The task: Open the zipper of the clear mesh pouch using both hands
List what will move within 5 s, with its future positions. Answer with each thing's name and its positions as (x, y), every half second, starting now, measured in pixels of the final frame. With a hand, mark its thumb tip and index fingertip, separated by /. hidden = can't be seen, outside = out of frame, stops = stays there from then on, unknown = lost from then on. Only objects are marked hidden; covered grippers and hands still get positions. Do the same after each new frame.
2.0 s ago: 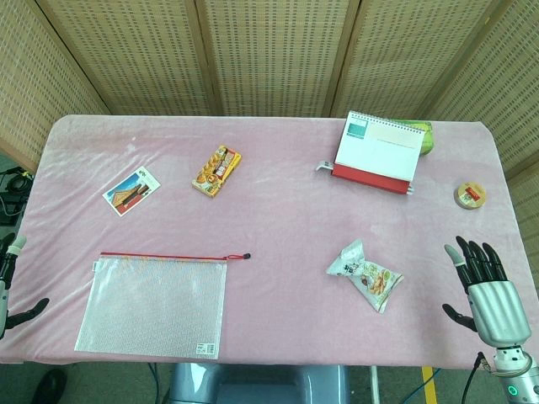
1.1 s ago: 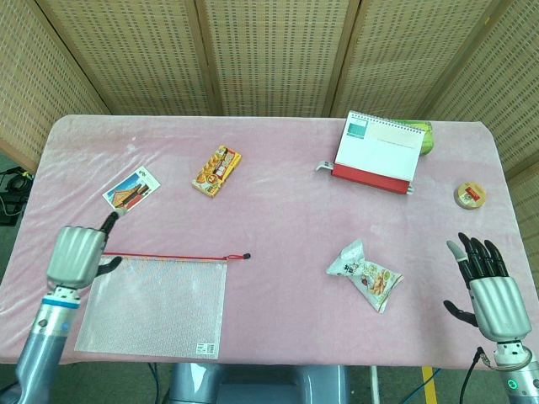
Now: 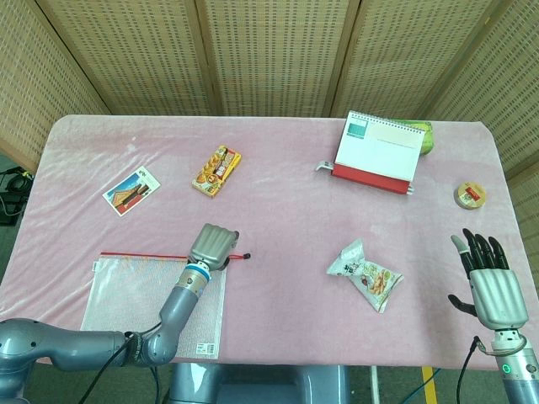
clear mesh pouch with red zipper: (155, 305) (155, 305) (155, 305) (155, 305) (156, 304) (168, 295) (184, 284) (203, 275) (220, 270) (230, 268) (235, 267)
left robot hand: (227, 260)/(234, 245) (232, 262)/(239, 249) (234, 263)/(239, 251) (234, 262)/(240, 253) (237, 260)/(241, 253) (235, 245)/(239, 239) (238, 233)/(241, 228) (252, 228)/(255, 223) (268, 224)/(271, 220) (278, 224)/(282, 220) (283, 225)/(287, 221)
right robot hand: (450, 296)/(452, 237) (452, 295)/(456, 235) (453, 295)/(458, 235) (453, 295)/(458, 235) (453, 295)/(458, 235) (447, 297)/(450, 237) (416, 296)/(414, 238) (361, 286)/(355, 238) (310, 271)/(305, 235) (284, 263)/(283, 232) (275, 257)/(280, 229)

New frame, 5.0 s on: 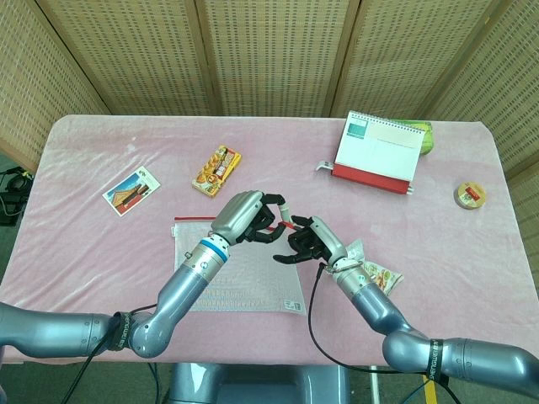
clear mesh pouch with red zipper: (235, 267) (236, 268) (237, 269) (243, 272) (252, 277) (260, 278) (268, 276) (272, 272) (276, 268) (277, 260) (279, 246)
left robot hand: (283, 225)/(287, 221) (285, 231)/(289, 225) (285, 231)/(289, 226) (273, 224)/(276, 218) (261, 218)/(264, 213) (260, 219)/(262, 214) (264, 221)/(266, 216) (259, 219)/(261, 214) (255, 217)/(258, 212) (244, 212)/(247, 207) (226, 205)/(228, 200)
right robot hand: (275, 257)/(280, 229) (275, 247)/(280, 228) (280, 240)/(281, 229) (280, 236)/(281, 229) (280, 233)/(281, 227) (279, 228)/(280, 223) (280, 222)/(282, 217) (283, 217)/(285, 212) (287, 211)/(288, 207) (295, 204)/(297, 198) (310, 193)/(312, 187)

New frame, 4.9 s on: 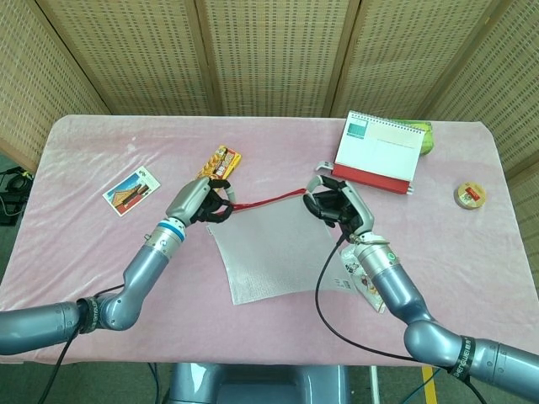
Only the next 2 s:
clear mesh pouch with red zipper: (278, 249) (280, 236) (290, 223) (301, 217) (297, 217)
left robot hand: (231, 207)/(233, 202) (212, 200)/(214, 195) (196, 196)/(199, 192) (194, 198)/(196, 189) (200, 208)/(198, 166)
right robot hand: (305, 196)/(307, 190) (323, 184)/(326, 178) (344, 177)/(348, 172) (357, 174)/(363, 163) (338, 199)/(359, 150)

